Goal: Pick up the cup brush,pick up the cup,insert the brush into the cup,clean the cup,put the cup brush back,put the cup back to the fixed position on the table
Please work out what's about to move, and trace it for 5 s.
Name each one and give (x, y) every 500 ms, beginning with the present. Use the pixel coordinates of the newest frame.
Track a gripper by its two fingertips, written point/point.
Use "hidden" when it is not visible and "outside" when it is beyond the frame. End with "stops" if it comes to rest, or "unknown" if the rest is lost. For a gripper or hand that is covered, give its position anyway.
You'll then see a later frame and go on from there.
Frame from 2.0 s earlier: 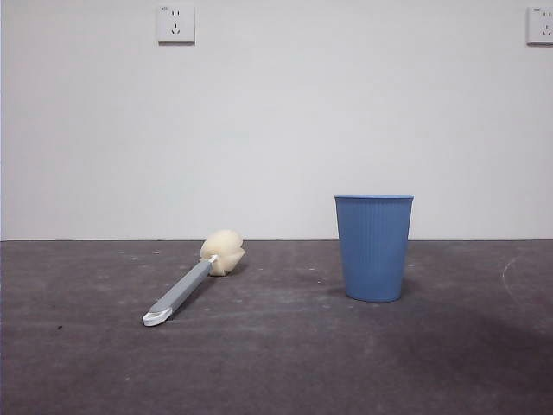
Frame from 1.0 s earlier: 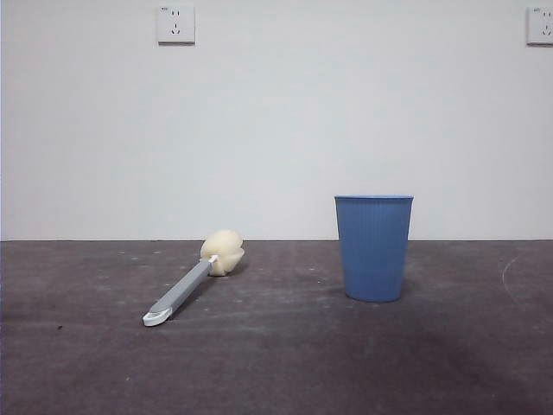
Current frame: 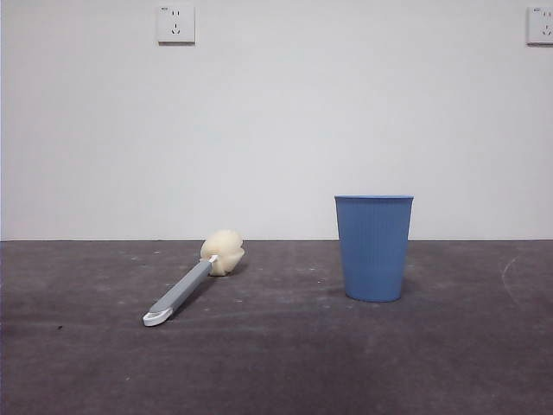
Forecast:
sponge cup brush with grey handle: (197, 275) (197, 275) (197, 275) (197, 275) (197, 275) (197, 275) (207, 265) (199, 195) (150, 70) (105, 21) (104, 24)
left gripper: outside outside outside (132, 245)/(212, 238) (129, 284)/(212, 285) (138, 303)/(199, 310) (157, 298)/(176, 303) (144, 220)/(164, 226) (75, 86)/(95, 91) (7, 35)/(26, 39) (2, 39)/(20, 42)
right gripper: outside outside outside outside outside outside outside outside outside (410, 172)/(479, 214) (357, 251)/(422, 263)

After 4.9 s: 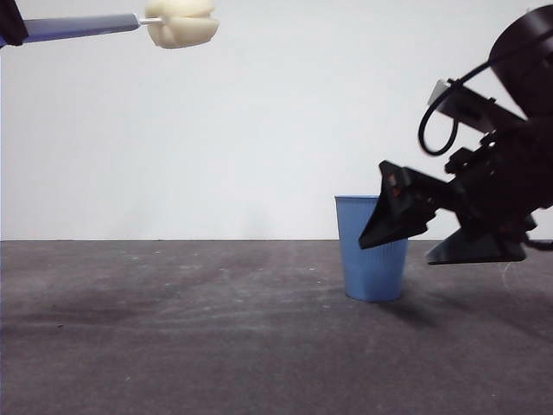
sponge cup brush with grey handle: (104, 24) (104, 24) (102, 30) (99, 50) (129, 109) (163, 146) (184, 172) (209, 211) (197, 209) (184, 186) (223, 216)
blue ribbed cup: (373, 247) (373, 247) (377, 243) (380, 235) (387, 193) (403, 169) (395, 185) (360, 216) (347, 217) (348, 215) (358, 218)
left gripper: (2, 39)/(20, 42) (2, 39)/(20, 42) (1, 43)/(13, 46) outside outside (0, 142)/(1, 145) (11, 165)/(15, 171) (47, 202)/(58, 213) (25, 198)/(35, 208) (1, 159)/(10, 166) (67, 214)/(82, 225)
right gripper: (361, 245)/(428, 259) (340, 273)/(402, 278) (341, 270)/(392, 276) (345, 265)/(389, 269) (376, 241)/(411, 232) (428, 223)/(434, 209) (440, 241)/(417, 221) (416, 274)/(390, 251) (405, 275)/(380, 251) (403, 274)/(379, 251) (413, 270)/(388, 249)

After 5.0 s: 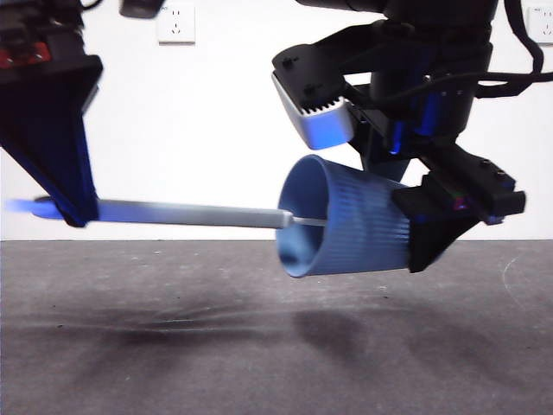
sponge cup brush with grey handle: (226, 217) (142, 180) (104, 111) (123, 162) (156, 259) (163, 280) stops
blue ribbed cup: (359, 218) (335, 215) (325, 113) hidden hidden hidden (395, 43) (382, 173) (371, 210) (376, 234) (381, 248)
left gripper: (67, 214)/(82, 225) outside outside outside (100, 277)/(123, 283) (115, 310)/(140, 317) (97, 250)/(169, 240) (62, 148)/(140, 123) (51, 127)/(127, 102) stops
right gripper: (415, 271)/(389, 249) (383, 263)/(369, 242) (333, 165)/(368, 148) outside outside outside (357, 83)/(425, 89) (356, 223)/(406, 219) (349, 257)/(395, 252) (347, 271)/(397, 267) (346, 281)/(402, 278)

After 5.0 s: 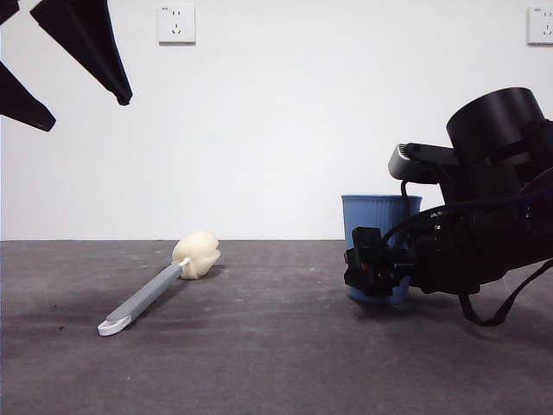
left gripper: (50, 126)/(125, 103) (46, 130)/(122, 107) (38, 142)/(109, 121) (47, 153)/(93, 130) (54, 151)/(71, 142) (34, 141)/(47, 137) outside outside outside outside outside
right gripper: (347, 280)/(401, 278) (347, 292)/(421, 291) (454, 153)/(543, 190) outside outside outside outside outside outside outside outside

